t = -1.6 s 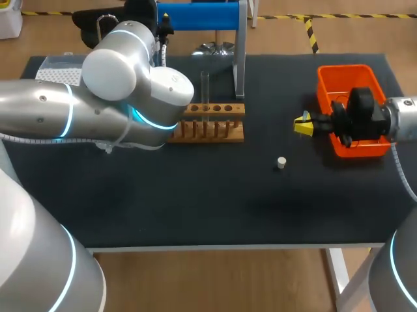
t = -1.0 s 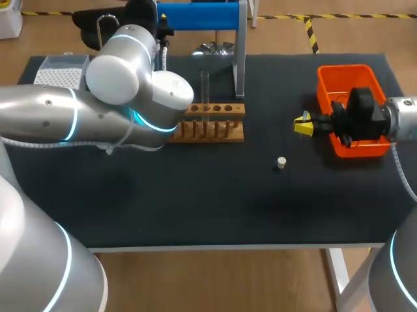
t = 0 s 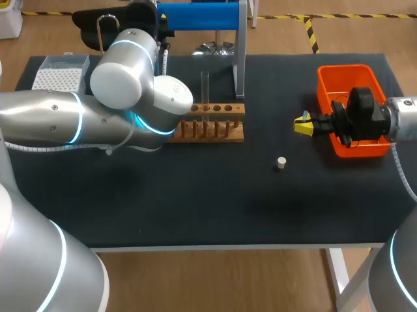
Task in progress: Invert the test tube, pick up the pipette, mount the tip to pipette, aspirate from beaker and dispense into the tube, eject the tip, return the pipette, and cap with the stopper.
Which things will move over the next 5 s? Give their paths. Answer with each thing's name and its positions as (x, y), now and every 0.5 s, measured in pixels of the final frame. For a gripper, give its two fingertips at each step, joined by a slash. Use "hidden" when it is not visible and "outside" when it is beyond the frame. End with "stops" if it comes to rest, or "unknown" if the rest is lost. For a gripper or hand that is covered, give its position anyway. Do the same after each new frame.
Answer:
robot's left gripper: (147, 15)/(161, 16) (147, 14)/(161, 16) (148, 14)/(163, 15) (146, 14)/(160, 15) (147, 14)/(160, 15) (149, 10)/(157, 11) outside/(164, 0) outside outside outside outside

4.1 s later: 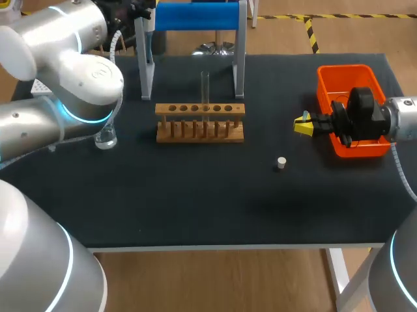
white and blue pipette: (148, 19) (151, 19) (155, 19) (166, 16) (188, 21) (200, 29) stops
blue pipette tip: (304, 120) (304, 120) (304, 120) (304, 120) (304, 120) (304, 120) (304, 120) (304, 120) (296, 119) (272, 110) (245, 102)
robot's left gripper: outside outside outside outside outside (209, 3)/(211, 11) stops
robot's right gripper: (293, 126)/(292, 125) (293, 126)/(292, 125) (293, 126)/(292, 125) (293, 126)/(292, 125) (293, 126)/(292, 125) (293, 126)/(292, 125) (293, 126)/(292, 125) (293, 126)/(292, 125) (291, 127)/(291, 125) (259, 116)/(259, 115) (233, 106)/(233, 104)

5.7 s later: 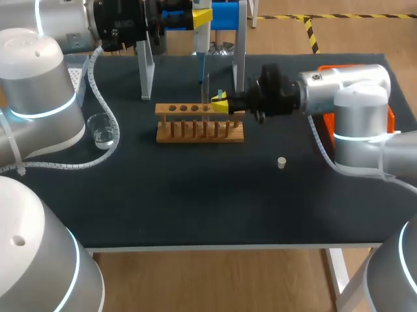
blue pipette tip: (220, 99) (208, 95) (203, 94) (201, 93) stops
robot's right gripper: (209, 105)/(209, 104) (198, 101)/(198, 100) (193, 101)/(192, 99) (191, 100)/(190, 99) (191, 100)/(190, 98) (190, 99)/(190, 97) stops

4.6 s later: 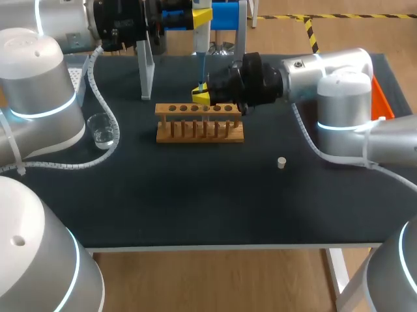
white and blue pipette: (202, 31) (202, 31) (202, 29) (202, 26) (201, 31) (201, 31) (193, 32) (178, 32) (164, 33) (113, 38) (86, 43)
blue pipette tip: (201, 92) (200, 90) (199, 89) (199, 85) (199, 92) (199, 92) (192, 92) (179, 92) (167, 92) (122, 93) (100, 96)
robot's left gripper: (210, 2)/(212, 10) (210, 2)/(212, 9) (210, 1)/(212, 8) outside/(212, 3) (210, 2)/(212, 10) (210, 2)/(212, 10) (210, 2)/(212, 10) (210, 2)/(212, 10) (170, 5)/(172, 13) (114, 10)/(117, 18) (87, 18)/(90, 25)
robot's right gripper: (190, 98)/(190, 96) (189, 95)/(189, 94) (189, 93)/(188, 91) (187, 85)/(187, 83) (193, 98)/(190, 85) (220, 125)/(214, 99) (242, 138)/(235, 110) stops

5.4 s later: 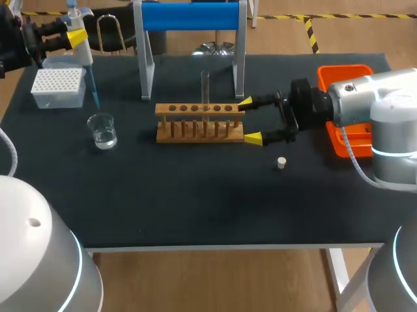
robot's right gripper: (242, 138)/(235, 110) (242, 138)/(235, 110) (242, 138)/(235, 110) (234, 139)/(228, 111) (195, 143)/(190, 114) (165, 142)/(166, 113) (144, 144)/(152, 116) (133, 142)/(143, 116) (129, 144)/(141, 118) (128, 148)/(141, 122) (128, 150)/(140, 123)

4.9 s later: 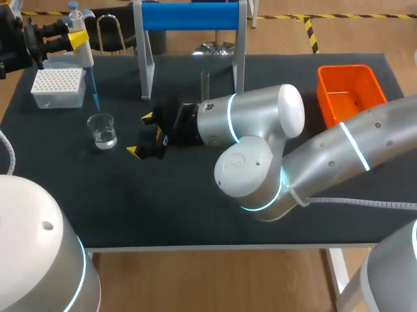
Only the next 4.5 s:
white and blue pipette: (83, 49) (83, 49) (83, 49) (84, 55) (85, 62) (87, 71) (88, 76) (89, 81) stops
blue pipette tip: (96, 102) (96, 102) (96, 102) (97, 105) (99, 110) (102, 119) (103, 124) (104, 129) (104, 131) (104, 132)
robot's left gripper: (84, 24)/(86, 31) (84, 24)/(86, 31) (84, 24)/(86, 31) (85, 31)/(87, 38) (86, 39)/(88, 46) (89, 49)/(90, 55) (89, 55)/(91, 61) (89, 59)/(91, 65) (90, 62)/(91, 68) (90, 63)/(91, 69)

